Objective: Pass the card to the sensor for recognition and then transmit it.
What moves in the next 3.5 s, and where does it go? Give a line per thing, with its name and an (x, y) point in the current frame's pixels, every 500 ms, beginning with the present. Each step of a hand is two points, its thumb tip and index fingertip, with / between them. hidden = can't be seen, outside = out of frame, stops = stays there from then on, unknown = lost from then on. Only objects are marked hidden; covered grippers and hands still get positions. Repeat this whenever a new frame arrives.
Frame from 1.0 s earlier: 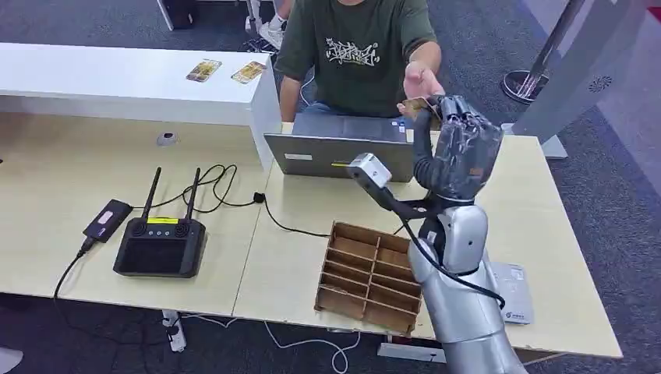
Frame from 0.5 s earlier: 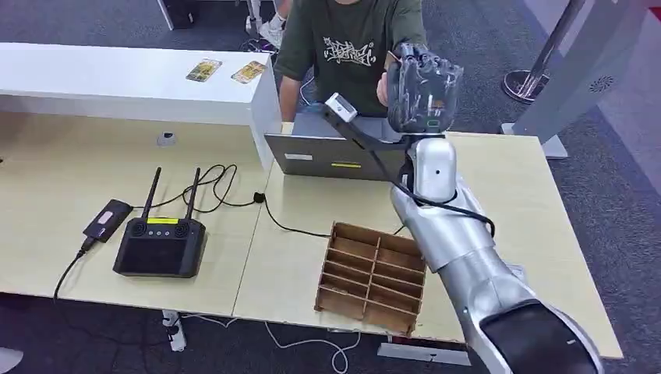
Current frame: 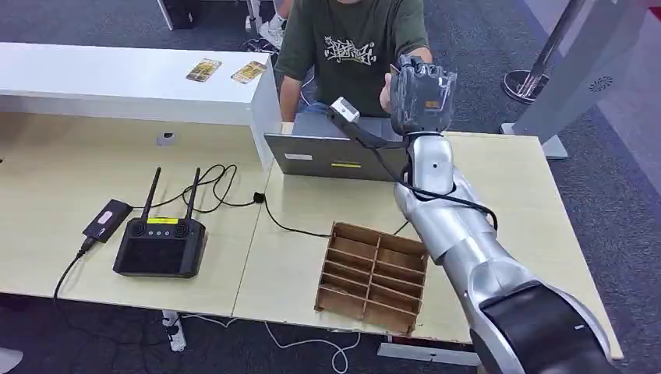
yellow printed card: (401, 73) (354, 54) (274, 61) (234, 74) stops
right robot hand: (397, 77)/(404, 60) (393, 96)/(404, 47) (390, 108)/(405, 40) (386, 108)/(410, 38) (412, 145)/(481, 82) (440, 220)/(523, 177) (448, 251)/(537, 215) (456, 261)/(551, 229)
human hand on the right: (389, 75)/(387, 99) (357, 58)/(347, 71) (284, 57)/(279, 65) (292, 56)/(292, 67) (357, 104)/(364, 119) (350, 106)/(358, 122) stops

